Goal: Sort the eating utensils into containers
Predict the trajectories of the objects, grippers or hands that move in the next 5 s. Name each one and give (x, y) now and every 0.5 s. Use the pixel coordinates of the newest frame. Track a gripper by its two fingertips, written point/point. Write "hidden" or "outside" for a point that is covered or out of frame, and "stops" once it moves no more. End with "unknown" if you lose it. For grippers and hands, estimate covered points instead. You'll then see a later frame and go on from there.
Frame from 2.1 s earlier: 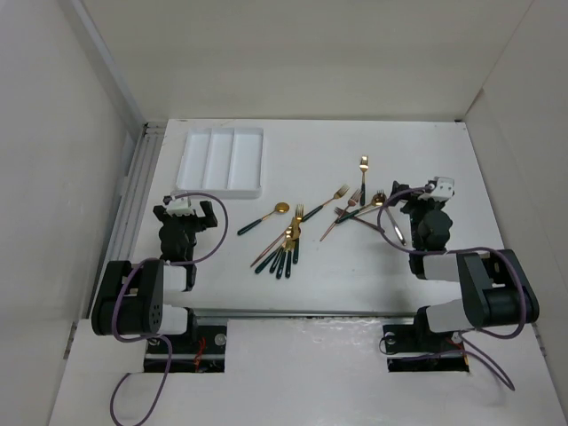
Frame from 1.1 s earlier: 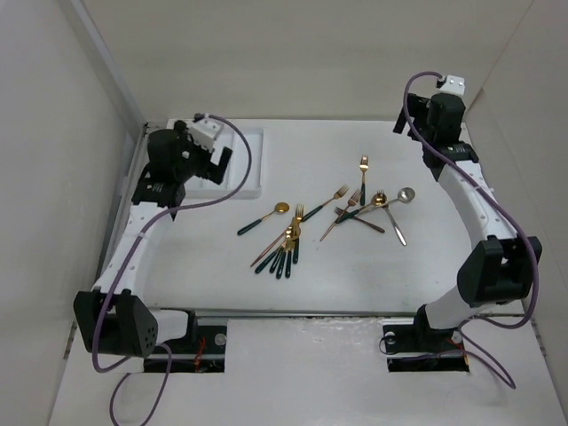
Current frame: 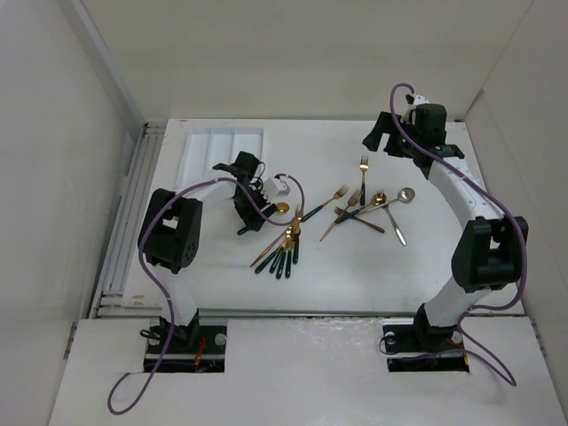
gold spoon with green handle: (264, 218) (265, 204) (268, 180) (222, 157) (192, 145) (196, 158) (199, 166) stops
gold spoon with green handle: (278, 250) (278, 250) (278, 250) (278, 250) (278, 250) (278, 250) (278, 250) (278, 250) (276, 256) (271, 268) (271, 265)
robot's left gripper: (252, 216)/(259, 230) (255, 218)/(257, 221) (267, 176)/(269, 179) (195, 141)/(198, 141) (190, 154)/(194, 154) (188, 164)/(202, 165) (196, 132)/(213, 136) (276, 225)/(281, 233) (272, 243)/(277, 250) (268, 237)/(274, 246) (257, 232)/(266, 244)
robot's right gripper: (364, 141)/(387, 145) (365, 141)/(388, 145) (366, 139)/(390, 143) (364, 137)/(389, 141) (360, 141)/(384, 145) (361, 141)/(385, 145) (359, 145)/(384, 148) (353, 168)/(378, 169) (358, 179)/(383, 180) (362, 176)/(389, 178) (364, 176)/(391, 177)

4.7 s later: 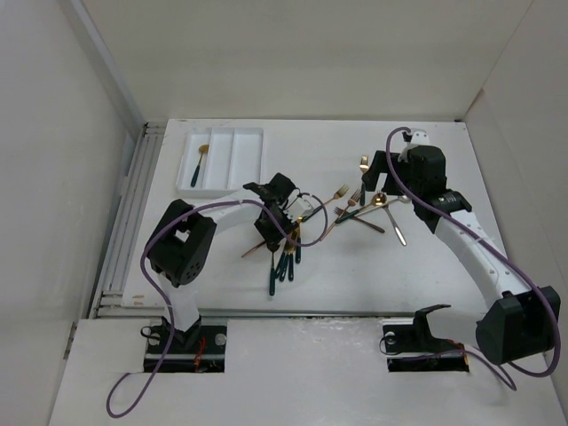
copper knife: (270, 238) (268, 236) (266, 234) (264, 233) (254, 226) (253, 226) (251, 225) (257, 206) (229, 138) (224, 154) (228, 161)
robot's left gripper: (268, 238)/(274, 246) (252, 232)/(262, 246) (269, 230)/(278, 245) (267, 222)/(275, 234) (244, 223)/(250, 228) (242, 226)/(244, 228) (239, 225)/(241, 227) (254, 212)/(256, 213) (229, 143)/(232, 144) (222, 159)/(225, 159) (212, 159)/(227, 159)
robot's right gripper: (363, 176)/(390, 178) (364, 176)/(392, 177) (365, 176)/(393, 178) (366, 177)/(393, 178) (367, 176)/(395, 178) (367, 176)/(395, 178) (368, 180)/(396, 181) (368, 180)/(396, 181) (361, 172)/(388, 174) (357, 164)/(384, 167) (356, 162)/(383, 165)

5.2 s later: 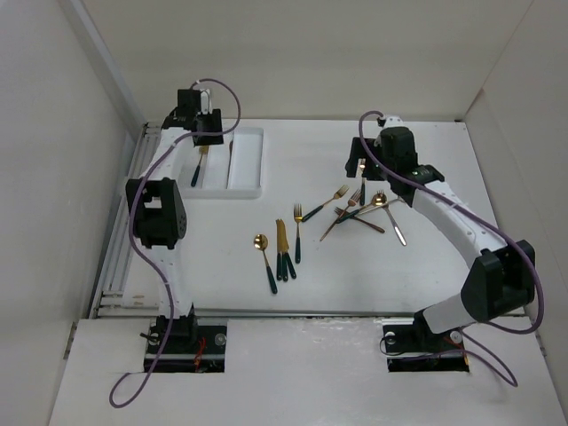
gold spoon with green handle: (267, 264) (267, 264) (267, 264) (267, 265) (266, 267) (265, 259) (267, 226) (250, 182) (198, 147) (197, 155) (193, 160)
robot's left gripper: (205, 142)/(222, 141) (223, 177)/(241, 178) (261, 246)/(275, 249) (265, 274)/(274, 274) (263, 277)/(270, 277) (264, 277)/(268, 276) (262, 252)/(266, 252) (246, 162)/(250, 162) (196, 159)/(200, 158) (194, 168)/(199, 168) (180, 143)/(200, 144)
robot's right gripper: (346, 166)/(374, 167) (316, 197)/(344, 198) (335, 209)/(362, 219) (357, 219)/(383, 233) (365, 220)/(391, 235) (374, 221)/(400, 237) (372, 218)/(399, 233) (354, 187)/(382, 196) (333, 147)/(361, 151) (328, 151)/(356, 154) (331, 152)/(360, 156)

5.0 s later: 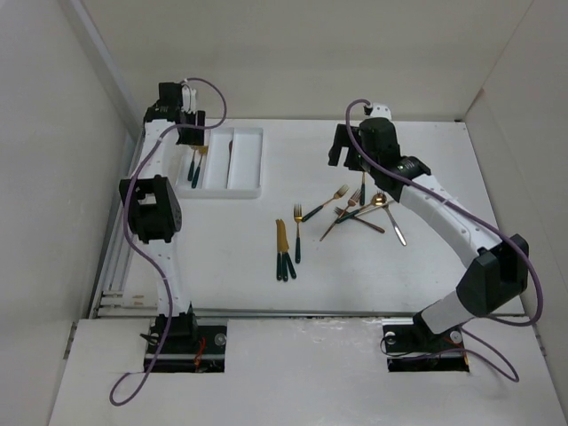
gold fork with green handle: (363, 181) (363, 181) (363, 181) (363, 181) (365, 181) (383, 152) (336, 130) (302, 133) (293, 138) (254, 138) (248, 152)
robot's left gripper: (180, 143)/(200, 144) (171, 127)/(203, 126) (165, 125)/(201, 128) (165, 126)/(201, 129) (176, 128)/(208, 131) (231, 135)/(255, 143) (271, 148)/(289, 160) (286, 161)/(301, 169) (290, 164)/(293, 165) (253, 160)/(256, 160) (249, 171)/(252, 171)
robot's right gripper: (331, 152)/(360, 156) (360, 170)/(377, 175) (357, 183)/(372, 185) (360, 185)/(370, 187) (367, 186)/(367, 186) (386, 156)/(386, 156) (331, 137)/(331, 137) (299, 141)/(299, 141) (292, 146)/(292, 146) (304, 135)/(322, 145) (316, 138)/(336, 146)

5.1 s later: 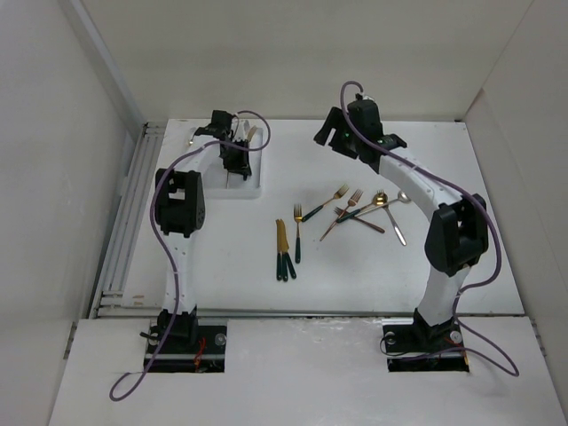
gold knife with green handle: (279, 250) (279, 250) (279, 250) (279, 250) (279, 250) (279, 250) (277, 249) (274, 246) (267, 241) (261, 233) (260, 208)
robot's left gripper: (248, 174)/(251, 173) (244, 171)/(258, 170) (240, 132)/(260, 137) (261, 240)/(274, 252) (265, 256)/(279, 267) (267, 249)/(283, 258) (269, 249)/(283, 260) (267, 244)/(274, 251) (256, 244)/(263, 251) (257, 243)/(260, 246) (250, 219)/(253, 221)
robot's right gripper: (317, 137)/(337, 146) (320, 140)/(340, 148) (373, 151)/(393, 166) (378, 179)/(397, 194) (379, 187)/(399, 203) (396, 190)/(415, 208) (403, 191)/(422, 210) (410, 190)/(429, 209) (410, 190)/(430, 209) (414, 190)/(433, 209) (409, 185)/(430, 203)

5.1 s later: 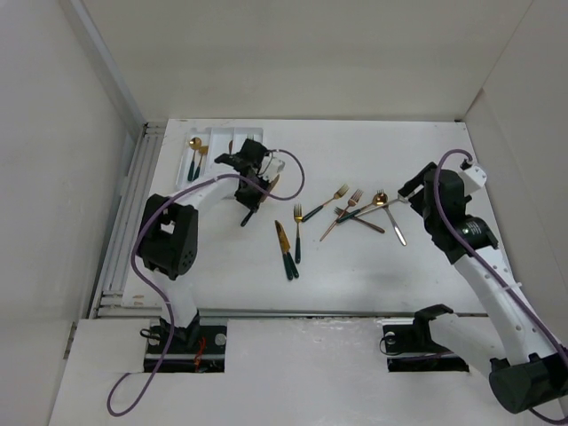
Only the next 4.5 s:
gold knife with green handle: (260, 201) (241, 158) (227, 141) (226, 149) (219, 156) stops
robot's left gripper: (253, 208)/(256, 210) (223, 140)/(227, 141) (227, 159)/(231, 159) (225, 157)/(228, 158) (214, 163)/(228, 163) (216, 152)/(233, 151) (270, 230)/(282, 233) (279, 262)/(291, 267) (277, 259)/(283, 261) (272, 254)/(276, 255)
robot's right gripper: (408, 183)/(429, 201) (389, 149)/(411, 164) (369, 135)/(390, 148) (369, 135)/(390, 147) (370, 133)/(391, 147) (369, 144)/(392, 157) (364, 187)/(386, 201) (385, 198)/(404, 215) (392, 200)/(412, 219) (397, 200)/(416, 219)

